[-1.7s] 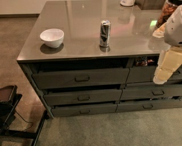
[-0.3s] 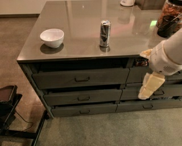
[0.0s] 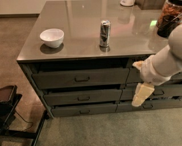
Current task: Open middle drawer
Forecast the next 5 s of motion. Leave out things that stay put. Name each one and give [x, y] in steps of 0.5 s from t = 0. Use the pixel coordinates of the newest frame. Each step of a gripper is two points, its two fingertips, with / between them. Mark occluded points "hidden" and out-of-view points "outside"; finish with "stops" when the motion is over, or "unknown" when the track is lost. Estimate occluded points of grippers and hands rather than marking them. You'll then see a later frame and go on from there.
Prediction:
robot gripper: [133, 64]/[135, 105] [128, 72]/[130, 110] [121, 77]/[123, 113] [114, 80]/[116, 114] [107, 83]/[109, 115] [105, 86]/[106, 116] [102, 88]/[104, 117] [102, 90]/[105, 118] [103, 90]/[106, 118] [103, 90]/[106, 117] [102, 89]/[104, 114]

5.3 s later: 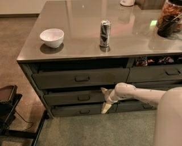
dark grey drawer with handle: [83, 97] [83, 97] [83, 97] [83, 97] [83, 97] [83, 97] [83, 99] [83, 99] [83, 100] [83, 101] [83, 103]
robot gripper: [101, 88]/[103, 113] [99, 88]/[101, 112] [99, 87]/[100, 112] [98, 87]/[99, 110] [97, 88]/[98, 106] [97, 89]/[97, 102] [96, 92]/[96, 101] [96, 92]/[96, 101] [96, 93]/[96, 102] [97, 95]/[97, 106] [98, 94]/[101, 114]

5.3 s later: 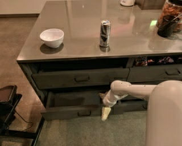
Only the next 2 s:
robot gripper: [99, 94]/[104, 119] [99, 97]/[105, 122] [99, 98]/[105, 123] [100, 99]/[105, 125] [101, 101]/[106, 127]

